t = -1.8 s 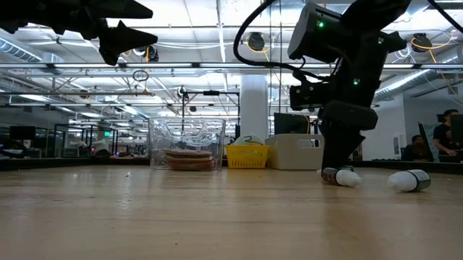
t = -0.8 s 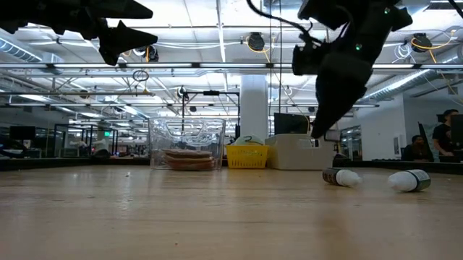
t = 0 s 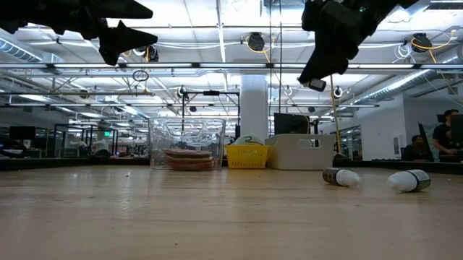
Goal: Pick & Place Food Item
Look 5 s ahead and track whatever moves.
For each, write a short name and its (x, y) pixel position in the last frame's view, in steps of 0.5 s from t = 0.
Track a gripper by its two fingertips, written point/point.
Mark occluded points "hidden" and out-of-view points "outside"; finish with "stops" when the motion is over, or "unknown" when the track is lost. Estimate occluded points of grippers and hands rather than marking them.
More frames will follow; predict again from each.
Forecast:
small dark-labeled bottle with white cap: (314, 84) (302, 86) (295, 89) (297, 102) (307, 112) hidden hidden hidden hidden hidden hidden
robot's right gripper: (302, 80)/(303, 82) (293, 81)/(294, 83) (288, 85)/(290, 86) (290, 97)/(293, 98) (302, 104)/(305, 105) (299, 114)/(302, 115) (296, 129)/(299, 129) stops

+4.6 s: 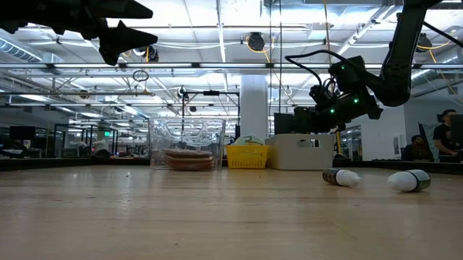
small green-labeled bottle with white cap: (409, 181) (409, 181) (409, 181) (409, 181) (409, 181) (409, 181) (409, 181) (409, 181) (410, 181) (405, 172) (373, 128)
robot's right gripper: (296, 129)/(299, 129) (295, 130)/(300, 130) (295, 131)/(302, 132) (277, 105)/(283, 108) (281, 40)/(274, 54) (391, 15)/(348, 49) (428, 114)/(384, 126) (414, 159)/(377, 160) (419, 179)/(390, 177) (410, 178)/(395, 177) (376, 118)/(364, 121)

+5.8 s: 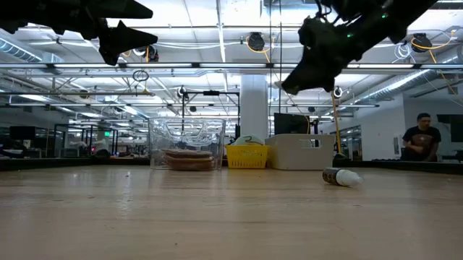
robot's right gripper: (287, 85)/(288, 88) (289, 106)/(291, 108) (293, 133)/(296, 133) (298, 140)/(301, 140) (298, 140)/(301, 140) (297, 140)/(301, 140) (297, 140)/(302, 140) (287, 134)/(293, 136) (263, 110)/(265, 115) (293, 85)/(282, 94) (345, 135)/(318, 135)

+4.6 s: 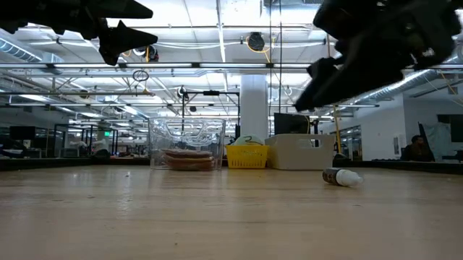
small brown-labeled bottle with white cap: (341, 177) (341, 177) (341, 177) (344, 178) (345, 178) (345, 178) (346, 179) (349, 179) (349, 179) stops
robot's right gripper: (308, 90)/(292, 99) (357, 154)/(326, 150) (354, 188)/(321, 180) (364, 185)/(332, 179) (361, 184)/(333, 180) (372, 186)/(338, 181) (392, 186)/(349, 184) (382, 182)/(340, 179) (358, 191)/(322, 184) (352, 192)/(329, 186) (350, 193)/(334, 189)

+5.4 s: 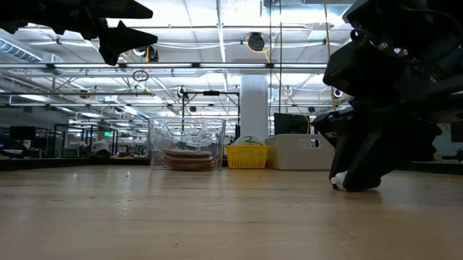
small brown-labeled bottle with white cap: (356, 179) (321, 112) (312, 116) (303, 121) (295, 124) hidden hidden hidden hidden hidden hidden
robot's right gripper: (345, 188)/(336, 187) (312, 113)/(306, 115) (276, 78)/(276, 81) (277, 99)/(279, 101) (292, 119)/(294, 119) (294, 141)/(296, 141) (294, 141)/(297, 141) (292, 120)/(296, 121) (329, 86)/(333, 88) (336, 72)/(335, 79) (355, 52)/(351, 59)

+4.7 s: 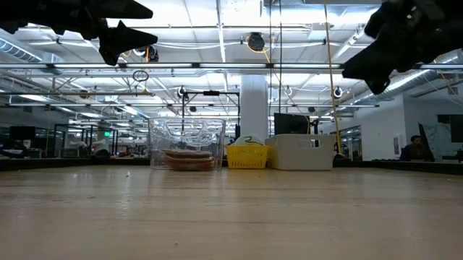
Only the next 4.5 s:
robot's left gripper: (157, 38)/(151, 14) (157, 38)/(151, 14) (160, 14)/outside (158, 25)/outside (132, 25)/(110, 4) (109, 50)/(81, 33) (104, 43)/(73, 27) stops
robot's right gripper: (342, 65)/(340, 73) (364, 48)/(359, 53) (374, 51)/(368, 57) (372, 59)/(366, 65) (375, 58)/(368, 64) (375, 60)/(368, 66) (375, 73)/(368, 78) stops

